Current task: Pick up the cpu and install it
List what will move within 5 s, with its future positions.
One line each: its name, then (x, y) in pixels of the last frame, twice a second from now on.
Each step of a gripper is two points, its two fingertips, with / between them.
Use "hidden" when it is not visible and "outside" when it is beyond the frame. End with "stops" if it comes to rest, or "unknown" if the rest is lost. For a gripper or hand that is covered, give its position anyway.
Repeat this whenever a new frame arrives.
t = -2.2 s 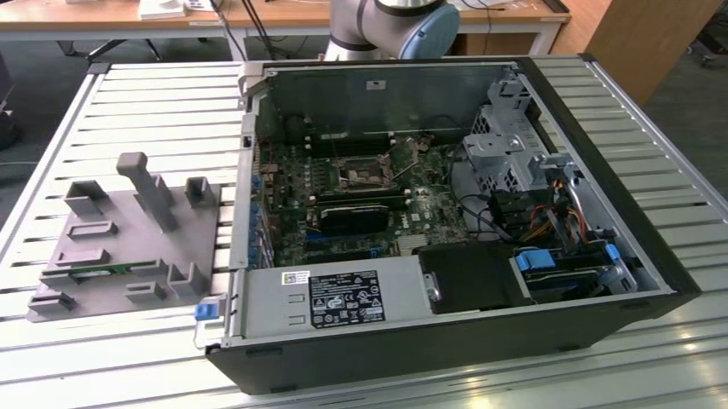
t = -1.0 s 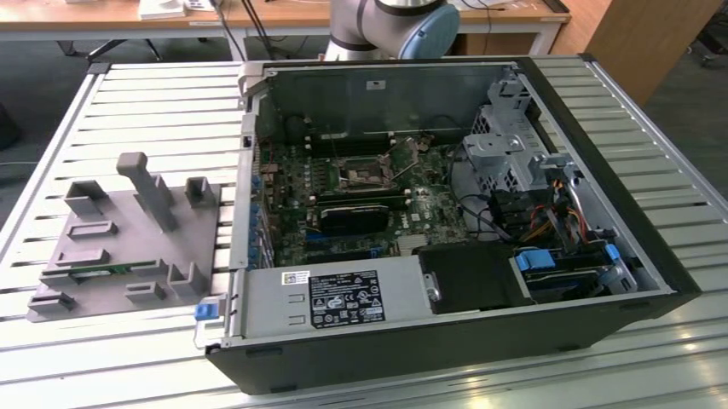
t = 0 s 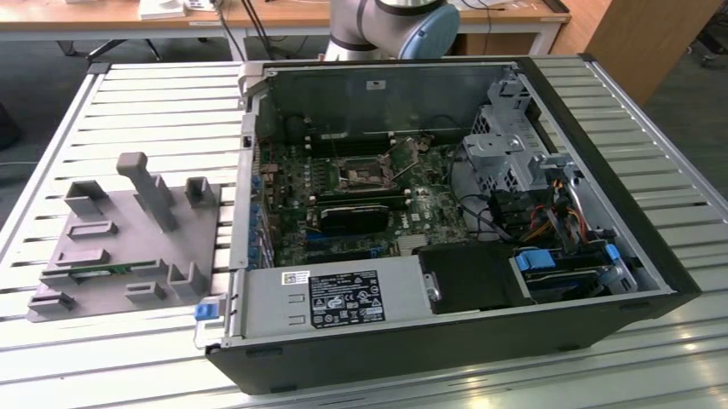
gripper: (1, 132)/outside (18, 130)/outside (26, 130)/outside (32, 129)/outside (37, 129)/outside (44, 129)/outside (49, 128)/outside (54, 128)/(4, 128) (57, 128)/(7, 127) (60, 128)/(10, 127) (63, 128)/(12, 127)

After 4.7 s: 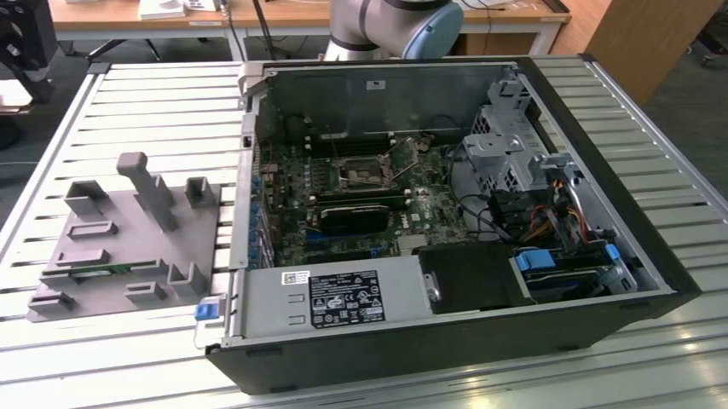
square silver CPU chip: (7, 97) (10, 97) (14, 97) (17, 97) (21, 97) (24, 96) (28, 96) (31, 96) (35, 95) (41, 95) (49, 95)
gripper: (61, 128)/(11, 127) (64, 128)/(14, 127) (67, 128)/(17, 127) (70, 127)/(20, 127) (73, 127)/(23, 126) (75, 127)/(26, 126) (78, 127)/(29, 126) (82, 126)/(32, 126) (86, 126)/(37, 125) (91, 126)/(42, 125) (97, 125)/(47, 124)

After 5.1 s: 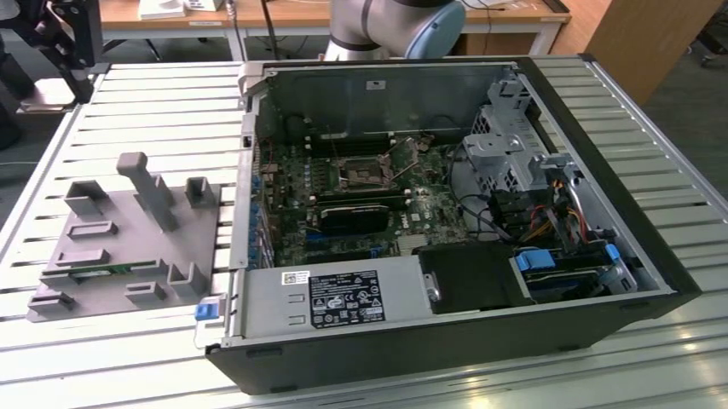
square silver CPU chip: (50, 95) (57, 95) (64, 94) (69, 94) (75, 94) (83, 94) (92, 93) (99, 93) (104, 93) (110, 92) (115, 92)
gripper: (98, 125)/(49, 124) (104, 125)/(55, 124) (110, 124)/(61, 123) (116, 124)/(67, 123) (121, 124)/(72, 122) (128, 123)/(79, 122) (134, 123)/(86, 121) (140, 122)/(92, 121) (145, 122)/(97, 120) (150, 121)/(102, 120) (156, 121)/(108, 120)

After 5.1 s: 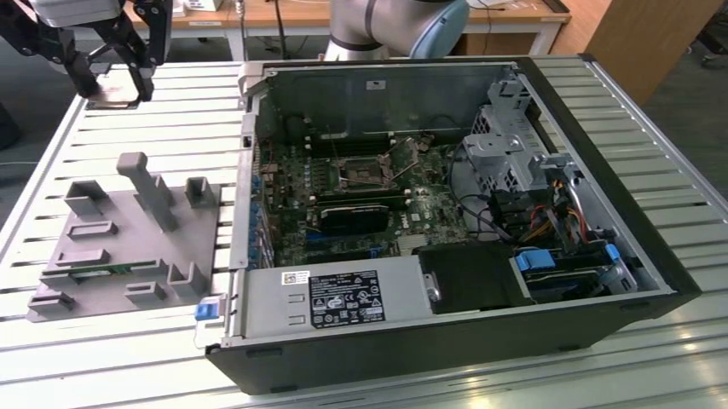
square silver CPU chip: (116, 92) (123, 92) (129, 92) (134, 92) (140, 92) (145, 91) (150, 91) (156, 91) (162, 91) (167, 90) (173, 90)
gripper: (157, 121)/(109, 120) (162, 121)/(114, 119) (167, 120)/(120, 119) (173, 120)/(125, 118) (178, 119)/(131, 118) (183, 119)/(136, 117) (187, 119)/(141, 117) (193, 118)/(146, 117) (198, 118)/(152, 116) (203, 118)/(157, 116) (209, 117)/(163, 115)

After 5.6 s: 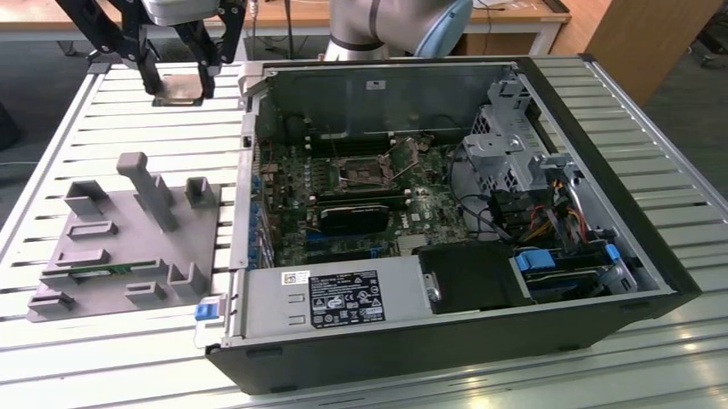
square silver CPU chip: (180, 90) (187, 89) (194, 89) (202, 89) (209, 89) (219, 88) (229, 87) (240, 87) (250, 86) (262, 85) (274, 84)
gripper: (215, 117)/(169, 115) (220, 116)/(175, 114) (227, 116)/(182, 114) (234, 115)/(189, 113) (241, 115)/(196, 113) (249, 114)/(204, 112) (258, 114)/(213, 111) (268, 113)/(224, 110) (279, 112)/(235, 110) (290, 111)/(247, 109) (302, 110)/(259, 108)

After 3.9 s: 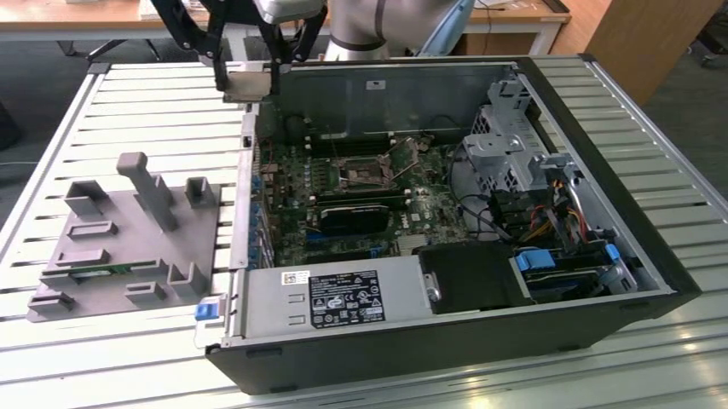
square silver CPU chip: (248, 86) (260, 85) (272, 85) (285, 84) (300, 83) (314, 83) (328, 82) (339, 81) (350, 80) (362, 79) (373, 77)
gripper: (277, 112)/(233, 110) (288, 111)/(244, 109) (299, 111)/(256, 108) (312, 110)/(270, 107) (324, 109)/(282, 106) (336, 107)/(295, 105) (352, 106)/(312, 103) (362, 107)/(321, 104) (375, 105)/(335, 106) (388, 102)/(348, 105) (390, 96)/(352, 99)

